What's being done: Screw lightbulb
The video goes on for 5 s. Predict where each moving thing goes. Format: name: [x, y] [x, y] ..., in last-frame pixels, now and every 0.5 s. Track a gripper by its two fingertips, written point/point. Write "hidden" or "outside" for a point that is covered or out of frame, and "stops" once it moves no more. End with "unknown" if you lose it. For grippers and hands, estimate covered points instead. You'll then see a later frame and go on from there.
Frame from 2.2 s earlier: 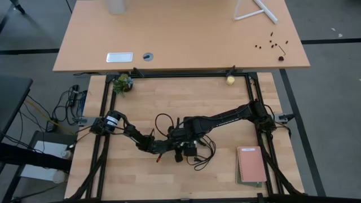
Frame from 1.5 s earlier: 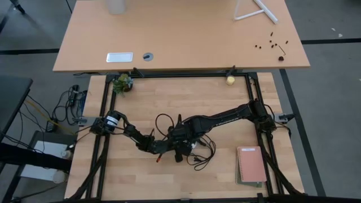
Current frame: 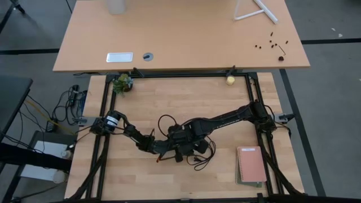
robot's right gripper: [190, 145]/[181, 140] [183, 147]/[180, 138] [179, 144]/[181, 137] [180, 148]/[179, 137] [189, 151]/[180, 141] [192, 143]/[181, 137] [191, 144]/[181, 136] [191, 145]/[181, 135] [193, 145]/[183, 136] [191, 144]/[184, 137] [188, 146]/[187, 136]

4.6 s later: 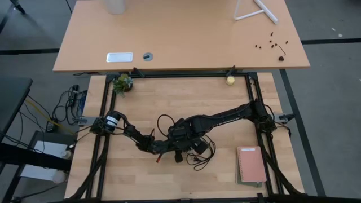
robot's left gripper: [189, 137]/[190, 144] [189, 138]/[191, 144] [188, 137]/[190, 144] [188, 137]/[190, 143] [187, 137]/[190, 146] [182, 135]/[185, 146] [172, 139]/[175, 150] [167, 137]/[171, 147] [167, 136]/[171, 146] [167, 139]/[170, 149] [162, 141]/[164, 148]
robot's right gripper: [191, 144]/[184, 136] [187, 146]/[187, 136] [184, 146]/[190, 136] [183, 145]/[188, 134] [181, 143]/[184, 130] [189, 146]/[192, 131] [201, 153]/[203, 138] [203, 145]/[204, 131] [208, 139]/[208, 127] [214, 136]/[213, 125] [220, 138]/[218, 128]

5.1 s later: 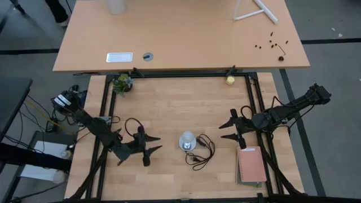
robot's left gripper: [161, 139]/[162, 146] [156, 138]/[157, 143] [149, 134]/[150, 139] [146, 132]/[146, 138] [141, 128]/[142, 134] [136, 123]/[136, 128] [137, 128]/[137, 131] [135, 139]/[135, 139] [130, 148]/[130, 148] [128, 151]/[128, 151] [135, 140]/[135, 140]
robot's right gripper: [221, 137]/[219, 128] [226, 137]/[223, 130] [230, 135]/[227, 128] [230, 135]/[228, 129] [231, 136]/[228, 131] [232, 137]/[229, 131] [232, 138]/[229, 133] [240, 143]/[235, 138] [239, 142]/[234, 138] [237, 141]/[235, 138] [236, 125]/[234, 122]

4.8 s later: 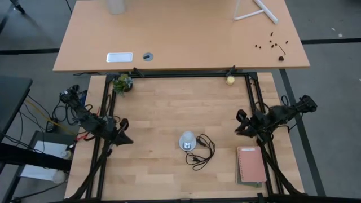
robot's left gripper: [132, 143]/[132, 143] [141, 140]/[141, 140] [150, 140]/[150, 145] [159, 144]/[160, 150] [174, 140]/[176, 146] [179, 136]/[184, 144] [186, 137]/[189, 146] [186, 133]/[190, 140] stops
robot's right gripper: [236, 133]/[234, 131] [231, 125]/[229, 121] [213, 131]/[214, 124] [206, 135]/[207, 127] [198, 138]/[200, 127] [190, 143]/[192, 131] [188, 140]/[190, 128] [190, 140]/[193, 129] [186, 139]/[191, 128] [189, 143]/[197, 132] [188, 147]/[196, 136]

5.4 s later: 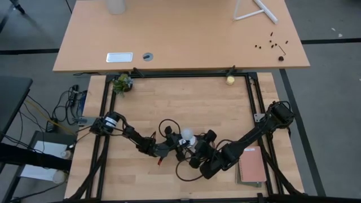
white light bulb: [187, 134] [187, 135] [186, 136] [187, 135] [186, 135] [186, 138] [186, 142] [187, 142] [188, 143] hidden hidden
robot's left gripper: [187, 135]/[190, 141] [186, 135]/[189, 141] [186, 136]/[189, 142] [186, 136]/[189, 142] [186, 136]/[189, 142] [186, 137]/[189, 144] [188, 142]/[190, 148] [189, 143]/[191, 150] [189, 143]/[191, 150] [188, 139]/[190, 146] [186, 136]/[189, 142]
robot's right gripper: [186, 147]/[194, 135] [183, 142]/[191, 132] [180, 139]/[187, 128] [179, 138]/[185, 128] [180, 138]/[185, 129] [180, 144]/[181, 134] [184, 152]/[182, 141] [191, 152]/[186, 142] [196, 147]/[193, 133] [196, 150]/[199, 135] [187, 147]/[193, 133]

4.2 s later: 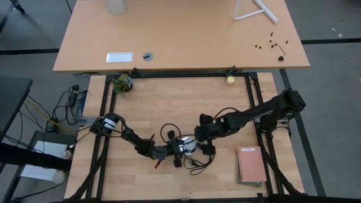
robot's left gripper: [189, 142]/[190, 148] [187, 137]/[189, 143] stops
robot's right gripper: [198, 146]/[198, 131] [194, 151]/[199, 136] [184, 144]/[191, 130] [183, 142]/[190, 129] [183, 141]/[190, 129] [183, 139]/[187, 131] [186, 142]/[184, 131] [189, 140]/[181, 133] [189, 146]/[182, 132] [182, 142]/[189, 131] [181, 140]/[190, 130]

